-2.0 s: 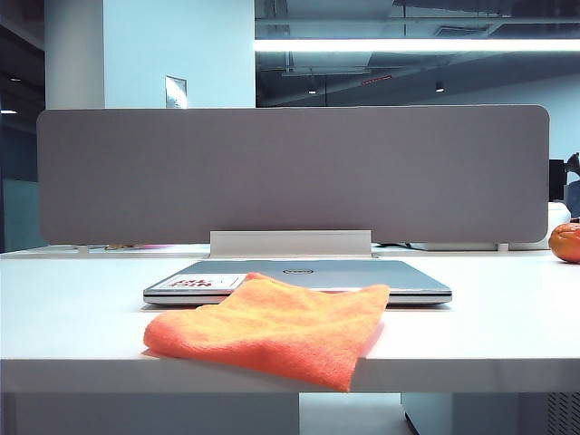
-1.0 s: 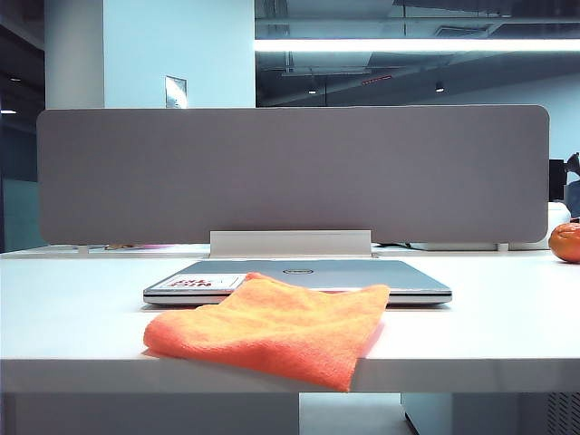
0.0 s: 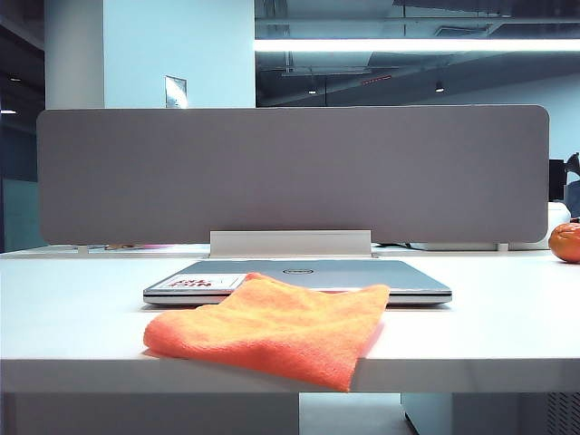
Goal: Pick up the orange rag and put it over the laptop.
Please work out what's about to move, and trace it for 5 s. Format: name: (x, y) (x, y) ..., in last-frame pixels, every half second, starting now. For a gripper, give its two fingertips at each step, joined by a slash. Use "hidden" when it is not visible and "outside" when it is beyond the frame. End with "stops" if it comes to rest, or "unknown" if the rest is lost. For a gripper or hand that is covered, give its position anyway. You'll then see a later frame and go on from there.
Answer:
robot's left gripper: outside outside outside outside outside (52, 181)/(55, 179) (130, 253)/(133, 251) (179, 261)/(187, 255) (185, 281)/(211, 264) (165, 299)/(201, 280) (174, 312)/(209, 301)

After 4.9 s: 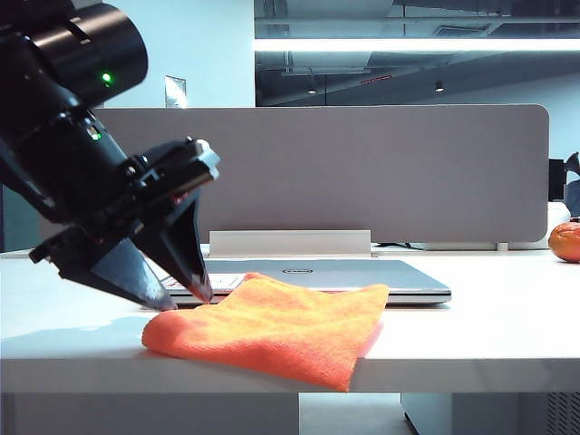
orange rag: (276, 328) (276, 328) (277, 325) (279, 276) (282, 223) (284, 214) (285, 219) (285, 225) (285, 230) (288, 239) (291, 245)
robot's left gripper: (174, 309)/(209, 297) (173, 329)/(208, 320) (191, 322)/(194, 321) (246, 213)/(249, 212) (269, 130)/(272, 129) (288, 113)/(290, 112) (298, 106)/(300, 105) (277, 111)/(279, 110) (274, 155)/(276, 155) (274, 199)/(277, 198) (244, 229)/(287, 218)

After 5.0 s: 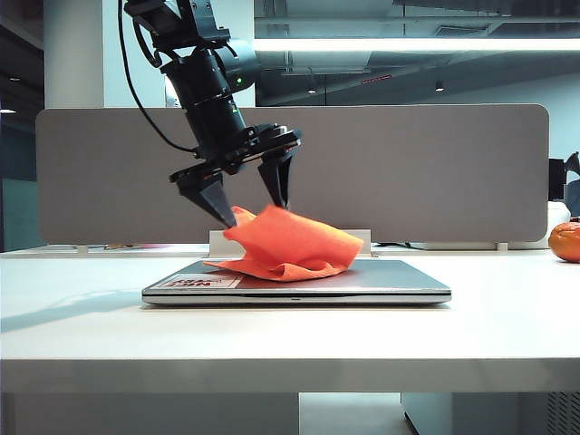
robot's left gripper: (240, 231)/(287, 220) (233, 226)/(281, 215) (240, 131)/(261, 124) (235, 98)/(237, 98) (196, 28)/(199, 27) outside outside outside outside outside outside

